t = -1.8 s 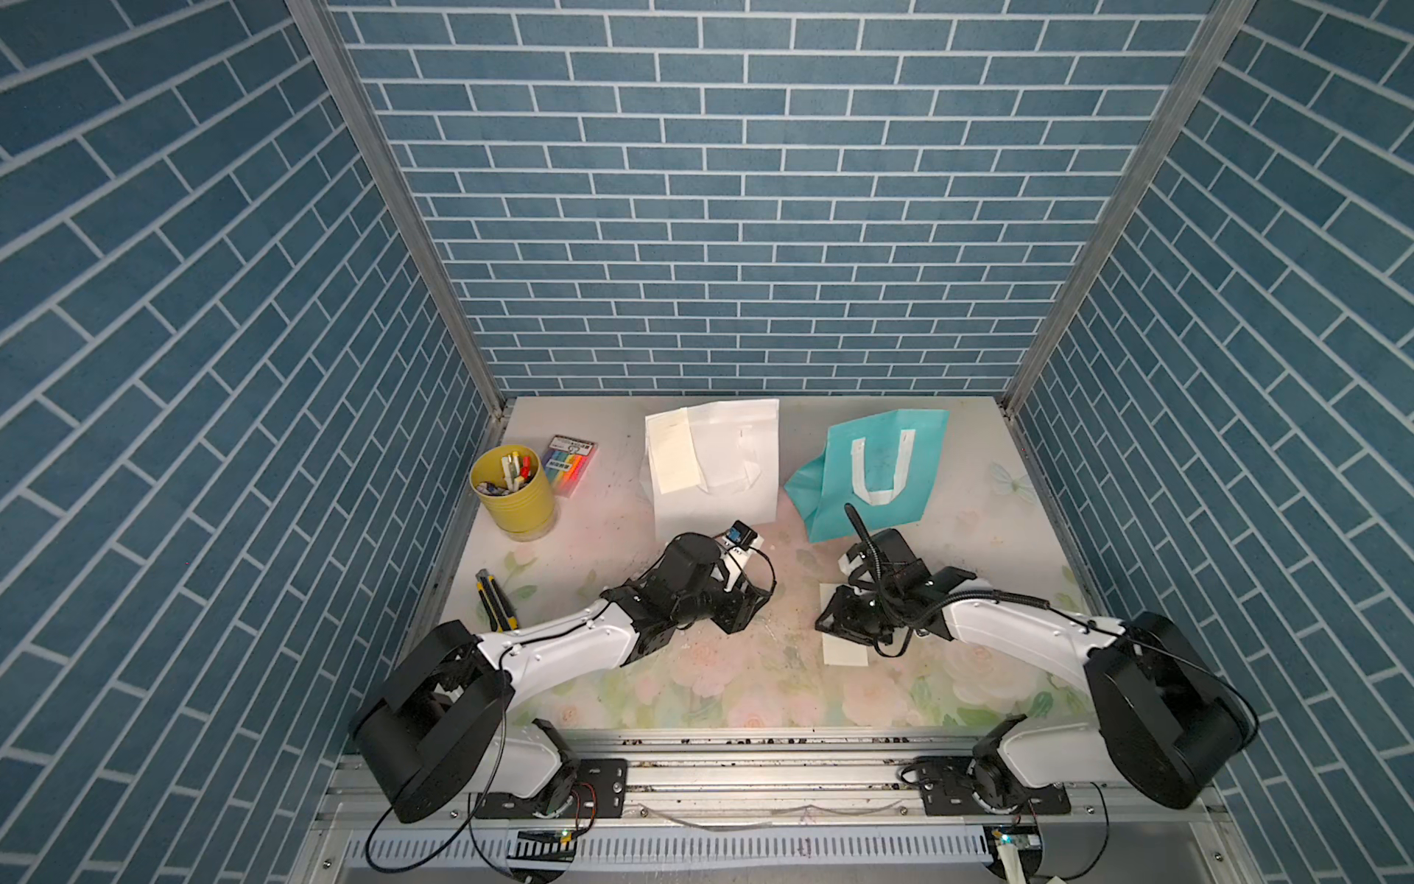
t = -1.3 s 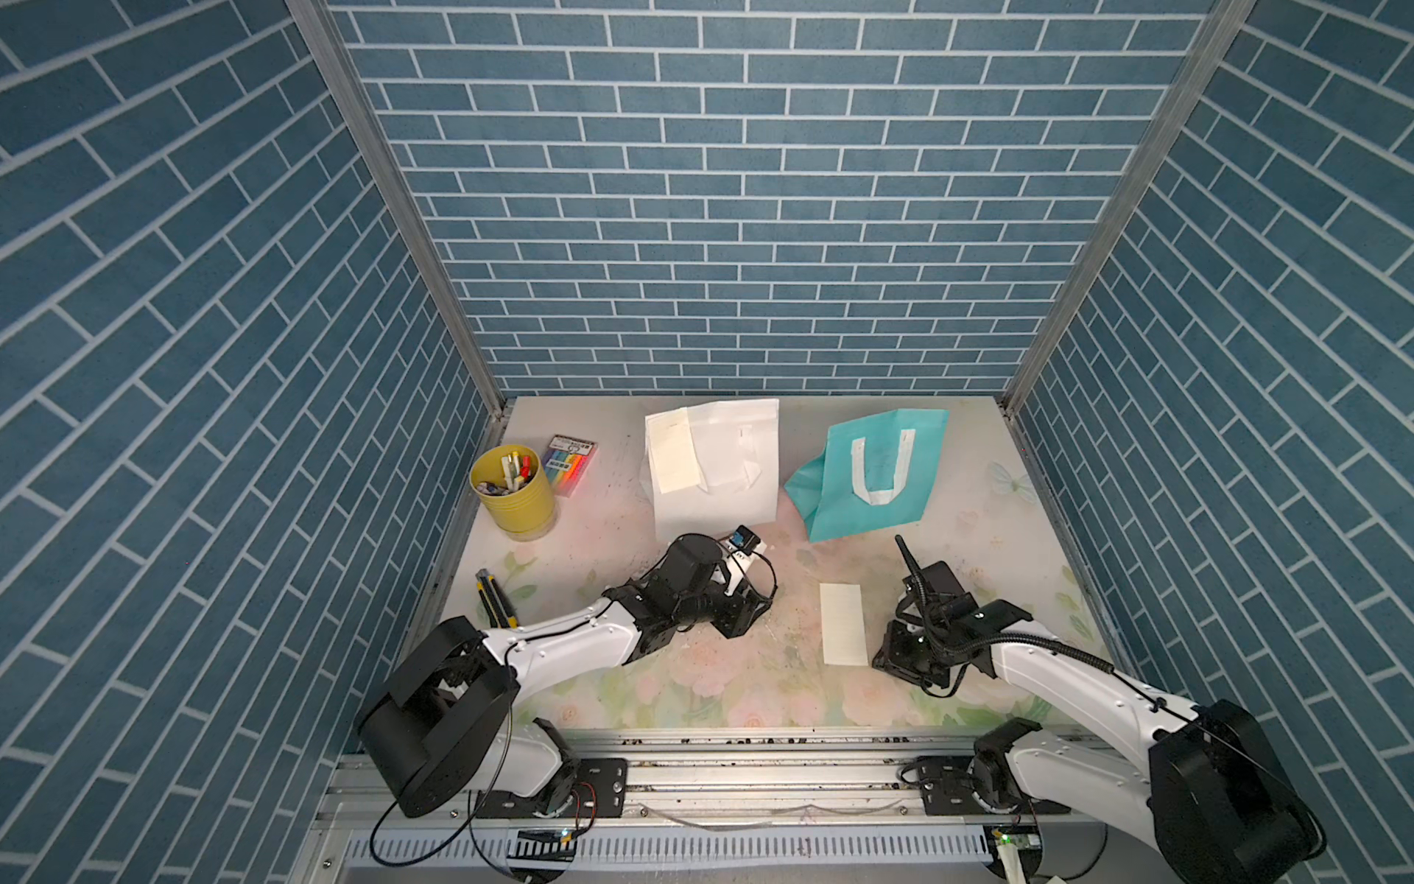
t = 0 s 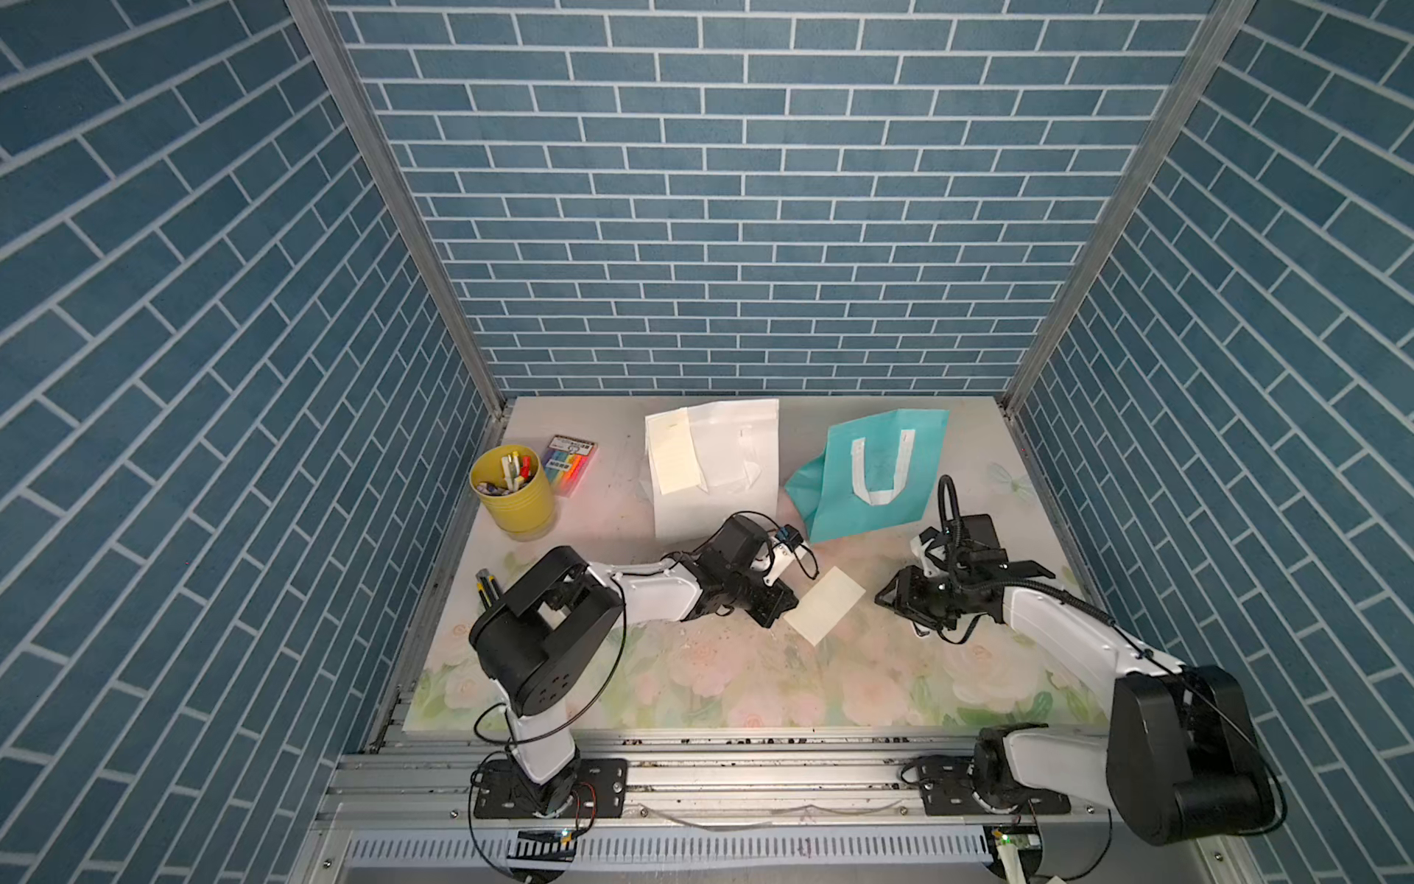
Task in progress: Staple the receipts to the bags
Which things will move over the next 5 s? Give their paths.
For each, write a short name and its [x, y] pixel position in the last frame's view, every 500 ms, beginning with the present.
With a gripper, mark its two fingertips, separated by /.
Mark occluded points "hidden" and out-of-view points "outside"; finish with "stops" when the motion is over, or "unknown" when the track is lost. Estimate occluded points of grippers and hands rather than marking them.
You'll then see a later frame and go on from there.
cream paper receipt: [824, 606] [824, 606] [822, 603] [822, 602] [839, 581] [881, 540] [903, 525] [896, 514] [876, 501] [857, 494] [841, 492]
teal tote bag: [868, 473] [868, 473] [868, 473] [868, 473] [870, 473] [869, 473] [870, 474] [865, 482] [857, 494] stops
robot's left gripper: [796, 604]/[797, 604] [798, 615]/[799, 615] [797, 615]/[797, 615] [797, 615]/[798, 615] [797, 593]/[802, 597] [821, 446]/[850, 479] [828, 436]/[842, 454] [840, 465]/[840, 466] [820, 464]/[827, 483] [818, 456]/[824, 476] [815, 462]/[819, 474]
robot's right gripper: [876, 599]/[894, 609] [867, 588]/[886, 596] [839, 580]/[855, 586] [830, 580]/[839, 585] [848, 564]/[849, 564] [895, 521]/[895, 521] [917, 512]/[917, 512] [914, 502]/[914, 502] [896, 496]/[897, 496] [853, 470]/[854, 470] [836, 466]/[836, 465]

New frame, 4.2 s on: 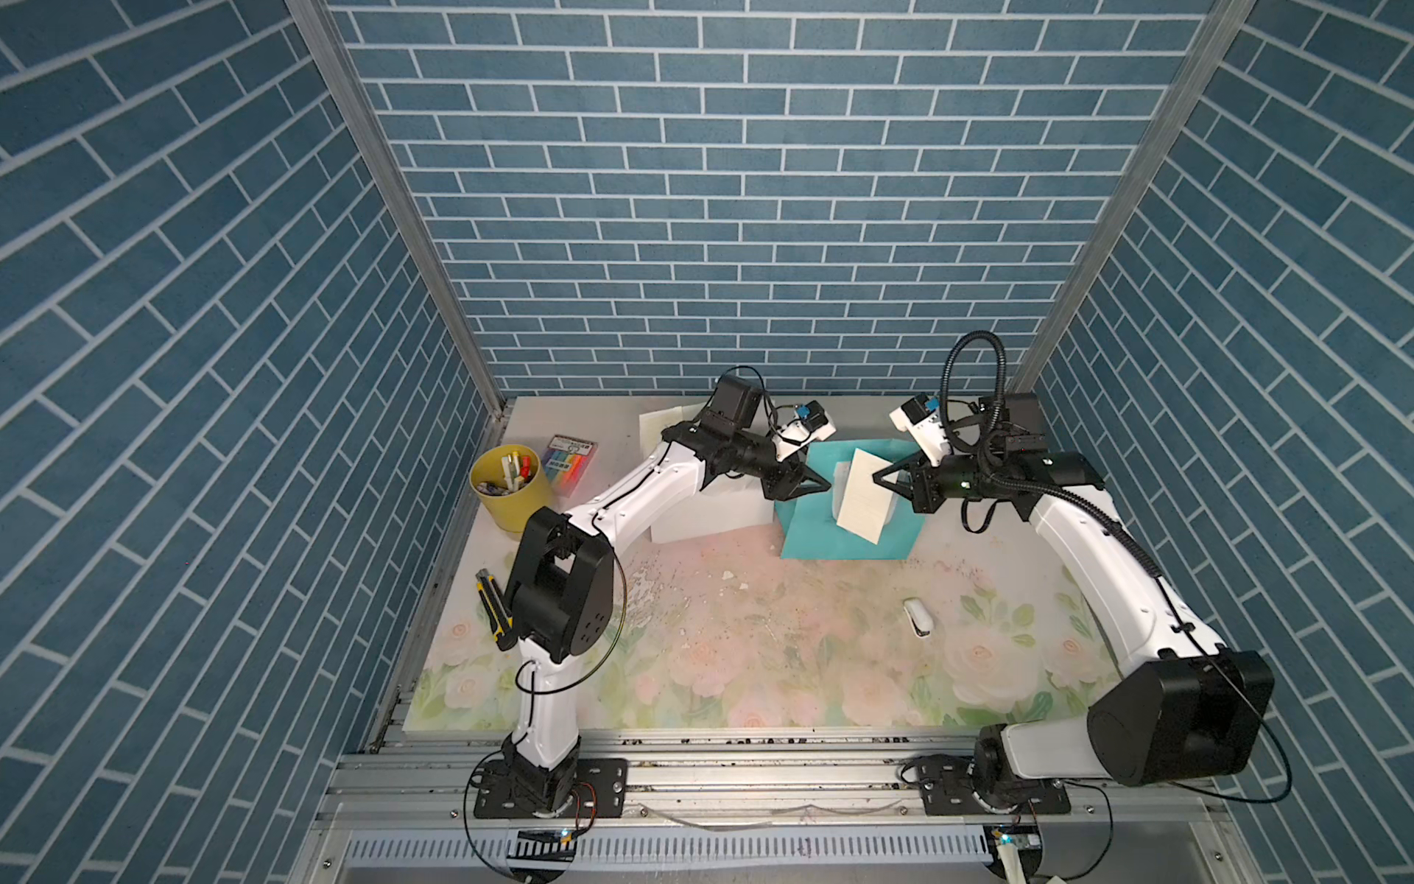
cream paper receipt: [866, 495] [850, 493] [834, 492] [824, 490] [821, 486] stops
robot's left gripper: [821, 464]/[828, 485] [815, 458]/[821, 475] [815, 463]/[818, 472] [813, 465]/[817, 475] [813, 467]/[813, 468] [807, 459]/[807, 460] stops
robot's right gripper: [875, 477]/[875, 477] [842, 466]/[843, 466] [833, 468]/[834, 468] [831, 469]/[831, 469] [828, 471]/[835, 466] [885, 506]/[920, 492] [909, 583]/[948, 584] [900, 603]/[931, 605] [903, 604]/[927, 604] [906, 607]/[926, 607] [909, 584]/[920, 584]

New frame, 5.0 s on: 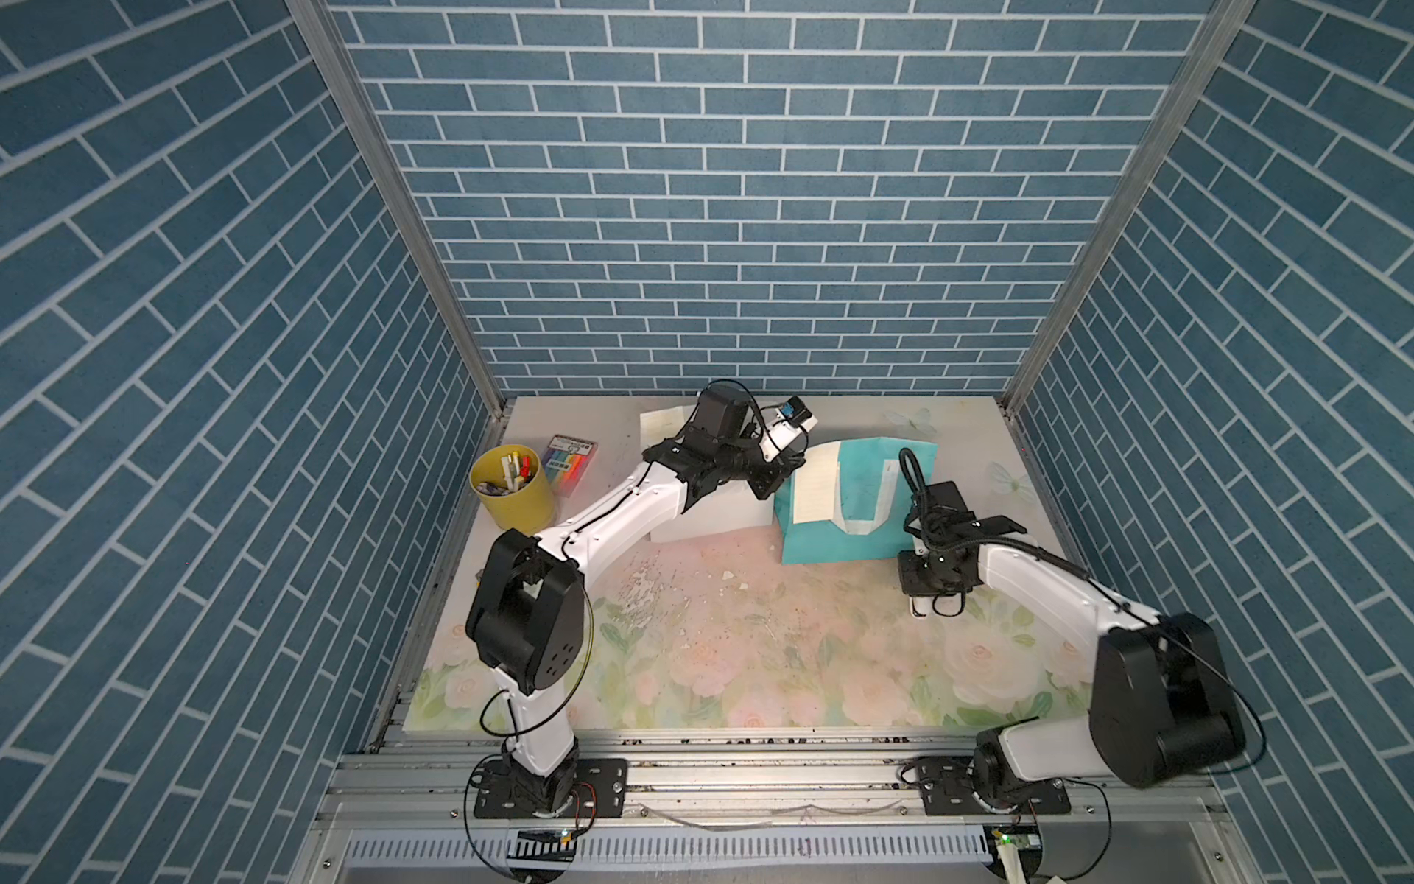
small white stapler: [921, 599] [890, 541] [858, 484] [826, 427] [825, 431] [824, 436] stops
robot's right gripper: [909, 584]/[920, 584] [886, 457]/[898, 456] [828, 399]/[839, 396] [823, 404]/[834, 401] [820, 411]/[831, 408] stops

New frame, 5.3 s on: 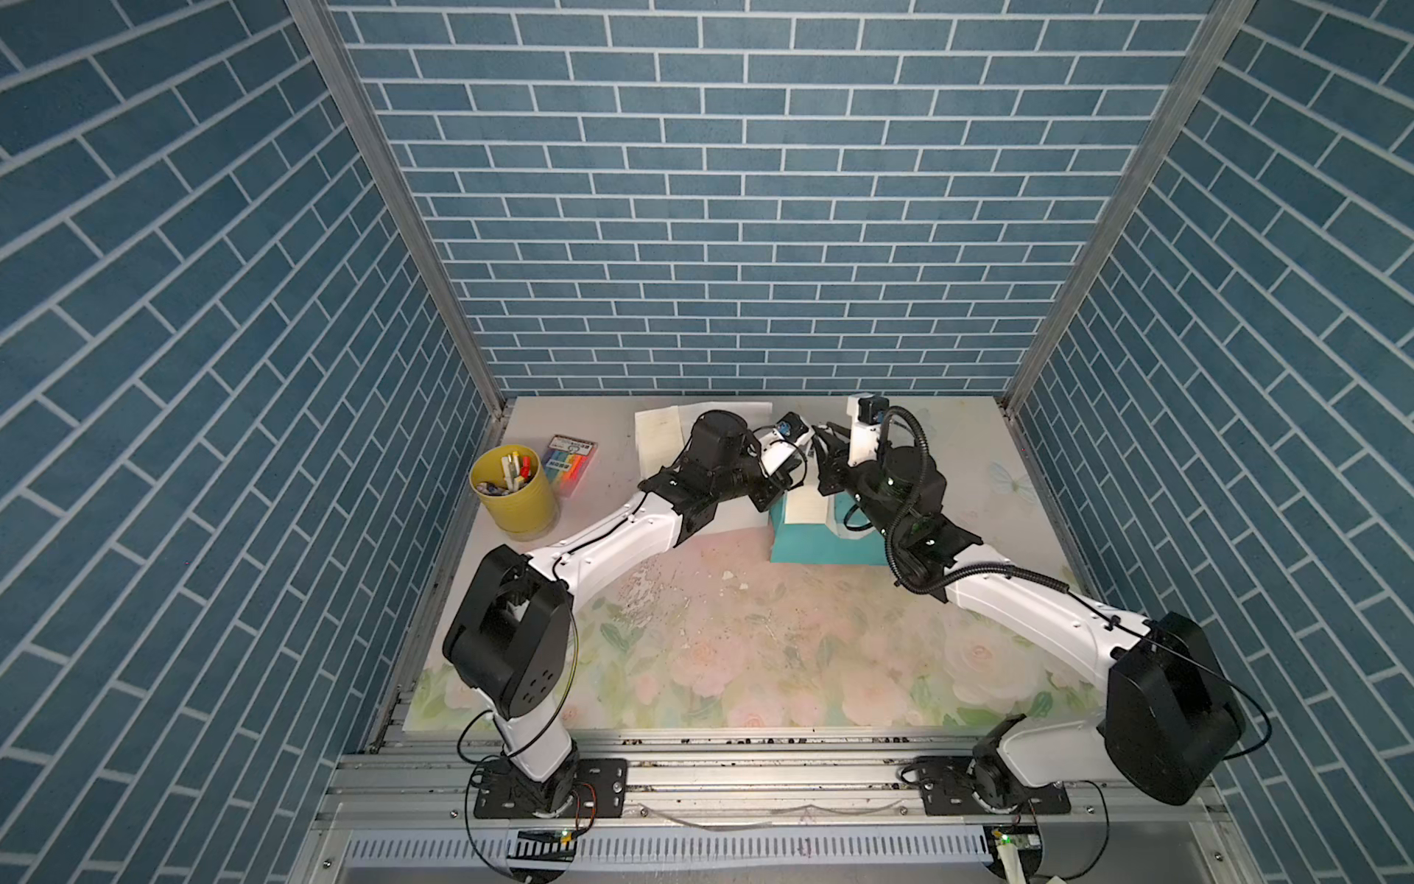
robot's right gripper: [813, 428]/[825, 425] [820, 415]/[832, 413] [822, 422]/[834, 420] [820, 427]/[832, 426] [818, 427]/[831, 426] [810, 431]/[837, 430] [861, 398]/[888, 376] [845, 468]/[855, 419] [827, 490]/[825, 440] [824, 486]/[821, 449] [823, 479]/[822, 462]

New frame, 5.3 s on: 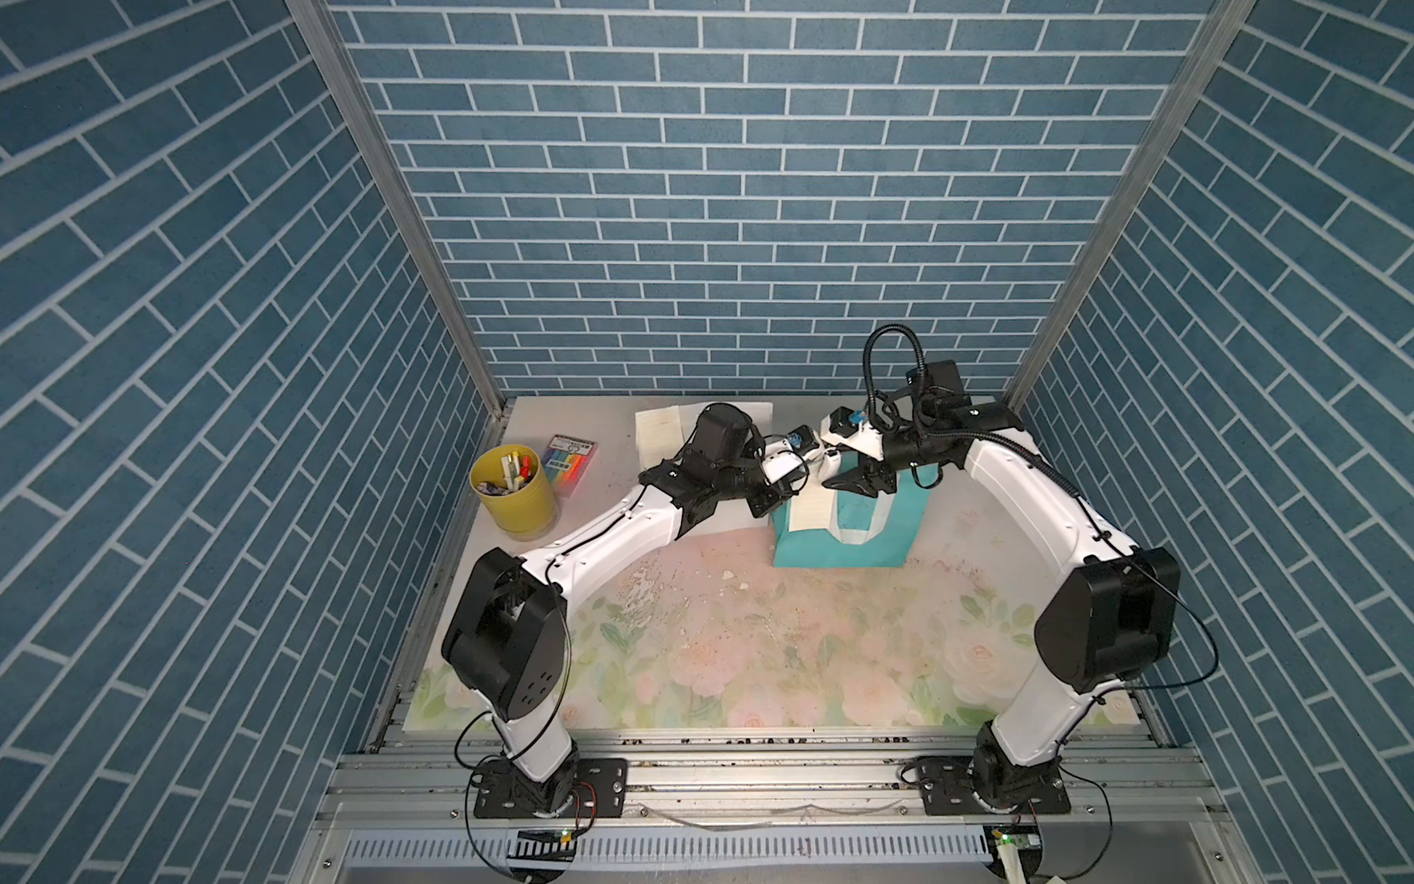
small white stapler: [828, 462] [826, 462] [838, 450] [850, 438] [871, 447] [929, 537] [923, 621] [906, 639] [895, 632] stops
robot's left gripper: [802, 474]/[803, 475] [802, 473]/[803, 475] [803, 473]/[804, 475] [803, 473]/[803, 474] [796, 458]/[803, 469] [751, 385]/[798, 422] [702, 378]/[758, 412] [666, 404]/[722, 436] [654, 414]/[711, 445] [650, 412]/[707, 444] [627, 407]/[687, 435]
robot's right gripper: [824, 484]/[825, 451] [832, 460]/[861, 436] [822, 447]/[847, 436] [825, 445]/[835, 441] [874, 413]/[887, 409] [934, 510]/[948, 507] [913, 603]/[926, 602] [898, 628]/[910, 628] [886, 625]/[898, 625] [881, 601]/[906, 601] [954, 515]/[1018, 521]

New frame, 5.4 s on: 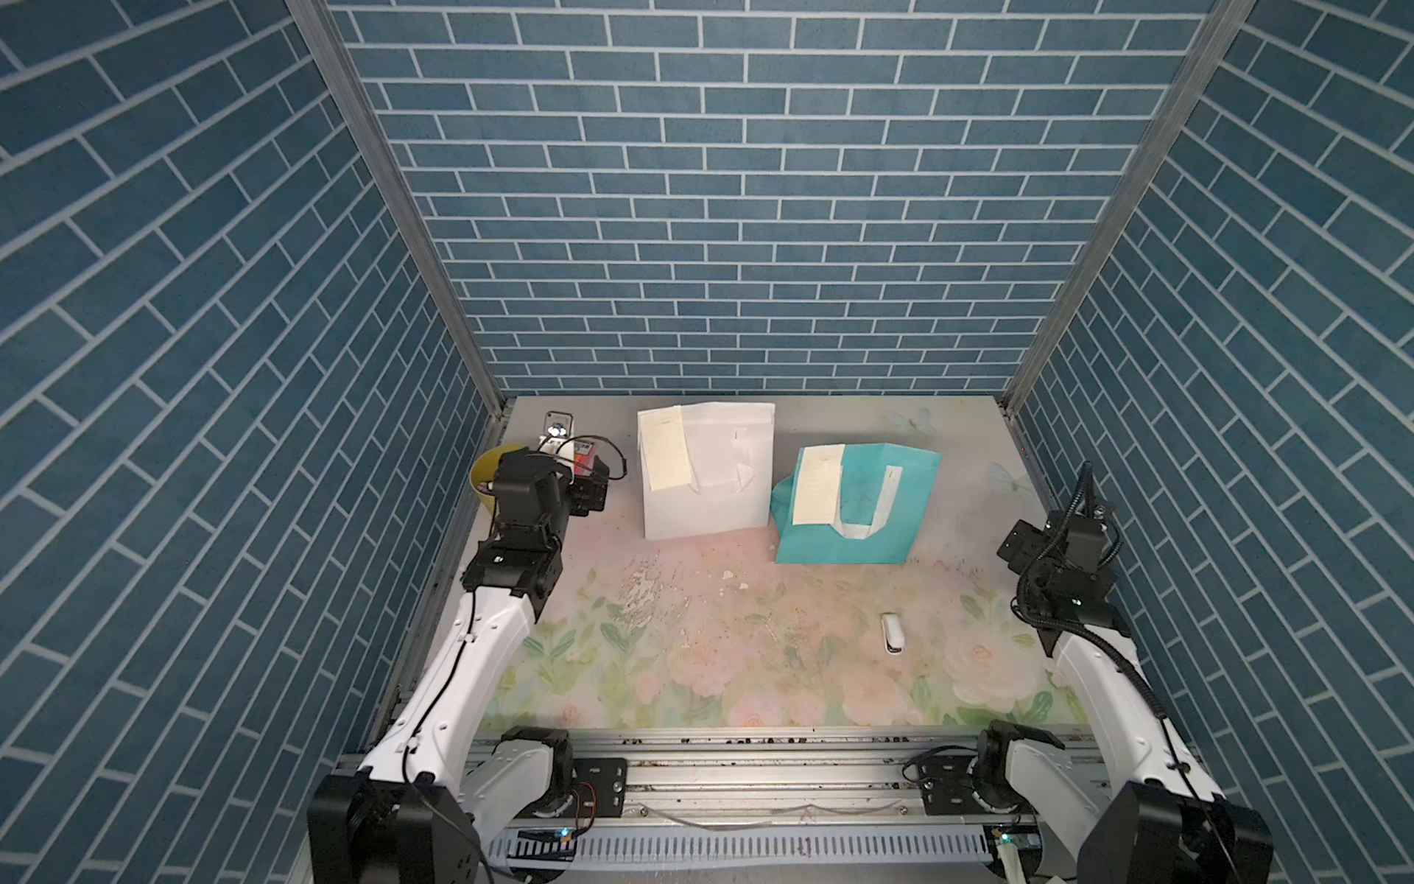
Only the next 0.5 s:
robot's left gripper: [532, 448]/[597, 458] [533, 530]/[590, 528]
robot's right gripper: [1027, 531]/[1086, 565] [969, 534]/[1025, 553]

